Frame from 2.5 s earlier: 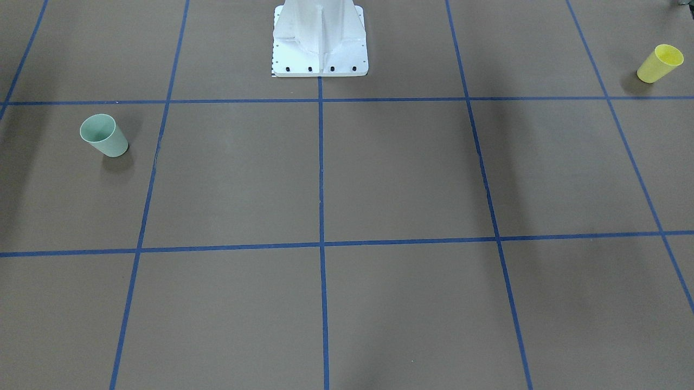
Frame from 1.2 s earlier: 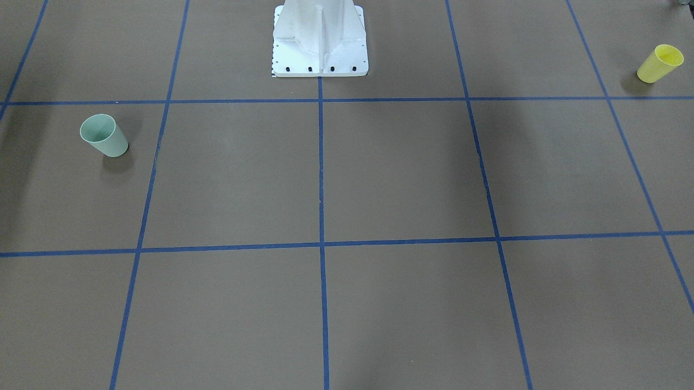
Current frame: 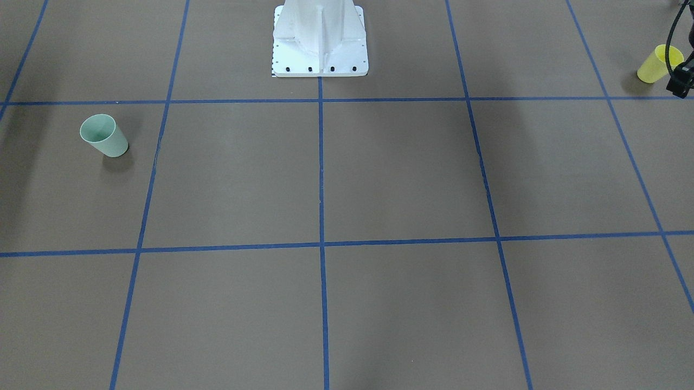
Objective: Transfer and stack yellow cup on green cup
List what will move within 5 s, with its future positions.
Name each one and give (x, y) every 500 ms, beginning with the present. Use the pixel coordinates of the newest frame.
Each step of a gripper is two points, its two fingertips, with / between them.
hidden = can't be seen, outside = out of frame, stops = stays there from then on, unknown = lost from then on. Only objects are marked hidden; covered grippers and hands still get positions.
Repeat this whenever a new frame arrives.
yellow cup: (659, 63) (659, 63) (659, 63) (659, 63) (659, 63) (661, 63) (663, 63) (665, 63) (672, 58) (679, 54) (685, 50)
robot's left gripper: outside/(680, 94) (667, 58)/(650, 96) (643, 54)/(642, 89) (646, 54)/(655, 86) (648, 60)/(660, 89) (643, 56)/(657, 83) (650, 54)/(664, 80) (654, 54)/(670, 79) (662, 50)/(678, 74) (676, 45)/(687, 65) outside

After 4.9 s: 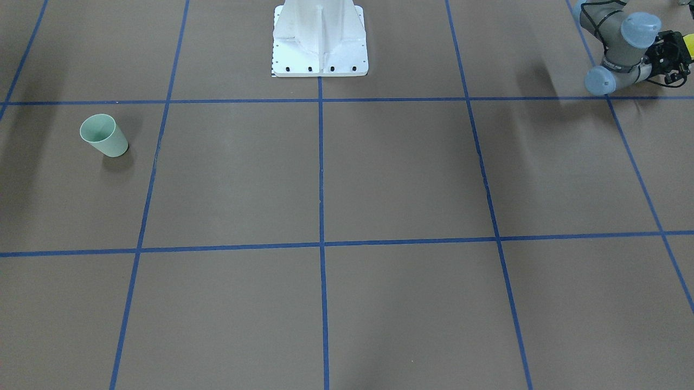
yellow cup: (685, 50) hidden hidden hidden (618, 226) (534, 200) (443, 171) (379, 149) (346, 133) (325, 125) (306, 119)
robot's left gripper: (691, 36)/outside outside outside outside (634, 236)/(595, 234) (527, 214)/(494, 197) (428, 182)/(403, 160) (380, 168)/(359, 145) (346, 153)/(328, 128) (308, 138)/(290, 113) (303, 138)/(285, 112)
robot's right gripper: outside outside outside outside outside outside (95, 185)/(53, 197) (223, 167)/(183, 182) (258, 154)/(221, 169) (273, 143)/(236, 159) (285, 134)/(249, 150)

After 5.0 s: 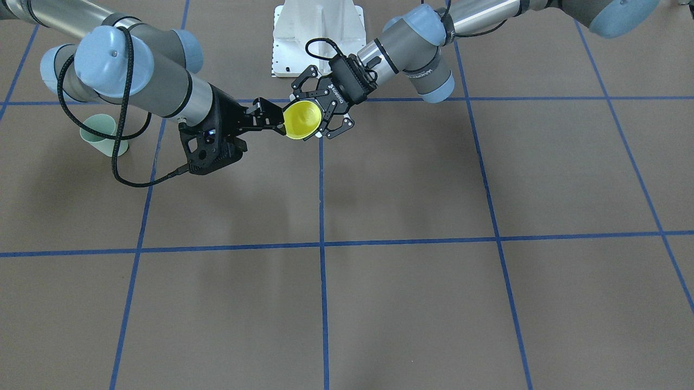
yellow cup: (305, 118) (302, 118) (299, 117) (295, 117) (293, 116) (292, 117) (289, 118) (280, 123) (250, 144) (174, 181) (128, 166)
robot's left gripper: (303, 138)/(285, 112) (300, 137)/(282, 112) (292, 133)/(274, 107) (291, 134)/(273, 108) (292, 136)/(274, 110) (292, 136)/(274, 110) (290, 135)/(272, 108) (296, 136)/(270, 100) (300, 141)/(273, 104) (348, 181)/(316, 151) (482, 230)/(442, 206)
robot's right gripper: (285, 134)/(249, 150) (289, 133)/(256, 147) (293, 130)/(261, 144) (293, 128)/(264, 141) (289, 124)/(272, 132) (288, 121)/(276, 127) (285, 123)/(279, 126) (280, 126)/(277, 127) (250, 152)/(247, 153) (160, 195)/(158, 195) (82, 178)/(79, 179)

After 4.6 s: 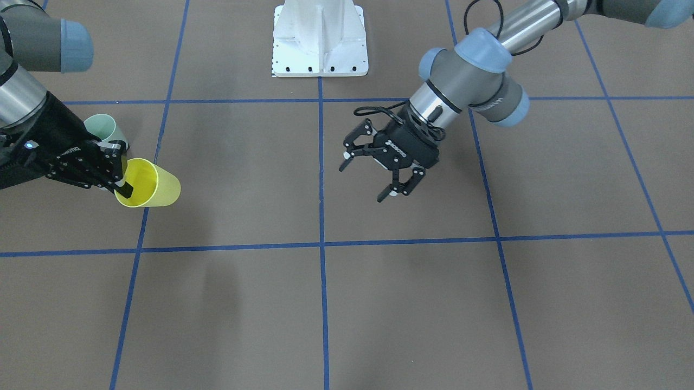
yellow cup: (147, 184) (122, 160) (96, 136) (85, 124) (86, 123) (88, 123) (93, 125) (99, 129) stops
robot's left gripper: (377, 198)/(342, 170) (511, 235)/(469, 212) (594, 241)/(549, 222) (611, 241)/(565, 222) (612, 242)/(567, 223) (615, 242)/(570, 222) (619, 242)/(573, 223) (665, 247)/(615, 228) outside outside outside
robot's right gripper: (134, 196)/(132, 197) (71, 169)/(68, 170) (66, 140)/(63, 140) (67, 131)/(65, 132) (69, 130)/(66, 130) (72, 130)/(70, 130) (83, 133)/(68, 136) (77, 130)/(32, 136) outside outside outside

